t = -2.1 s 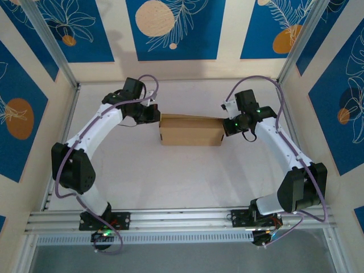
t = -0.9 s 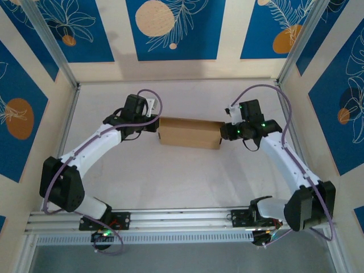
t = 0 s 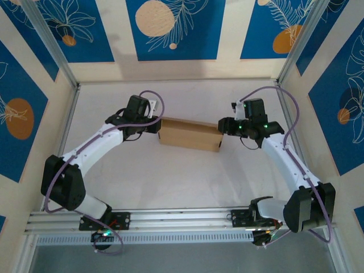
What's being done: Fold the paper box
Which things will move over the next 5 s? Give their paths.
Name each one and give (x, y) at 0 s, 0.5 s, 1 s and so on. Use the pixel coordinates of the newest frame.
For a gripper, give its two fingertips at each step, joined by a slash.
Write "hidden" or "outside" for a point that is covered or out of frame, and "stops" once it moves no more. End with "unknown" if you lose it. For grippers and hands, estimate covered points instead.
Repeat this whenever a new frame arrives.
robot's right gripper: (220, 125)/(227, 126) (220, 126)/(226, 127) (220, 126)/(226, 127) (220, 126)/(226, 126) (220, 127)/(226, 127) (219, 129)/(225, 128) (219, 126)/(229, 126) (224, 130)/(230, 131) (224, 128)/(228, 129) (226, 126)/(234, 129) (217, 127)/(223, 130)

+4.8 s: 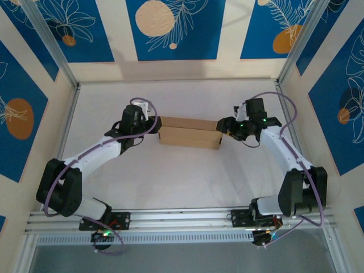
brown cardboard box: (191, 133) (190, 132) (190, 137) (188, 139) (185, 136) (183, 134) stops
robot's left gripper: (159, 123)/(161, 122) (159, 123)/(161, 122) (150, 157)/(158, 157) (144, 146)/(157, 145) (158, 141)/(167, 140) (156, 137)/(162, 136) (154, 137)/(161, 135) (153, 135)/(162, 134) (139, 126)/(157, 124) (104, 122)/(125, 123) (106, 138)/(126, 138)
robot's right gripper: (217, 128)/(226, 133) (218, 126)/(223, 128) (220, 151)/(228, 154) (219, 142)/(231, 147) (214, 141)/(221, 145) (206, 134)/(212, 136) (204, 133)/(210, 134) (203, 134)/(212, 136) (206, 124)/(225, 127) (220, 122)/(239, 117) (229, 135)/(247, 133)

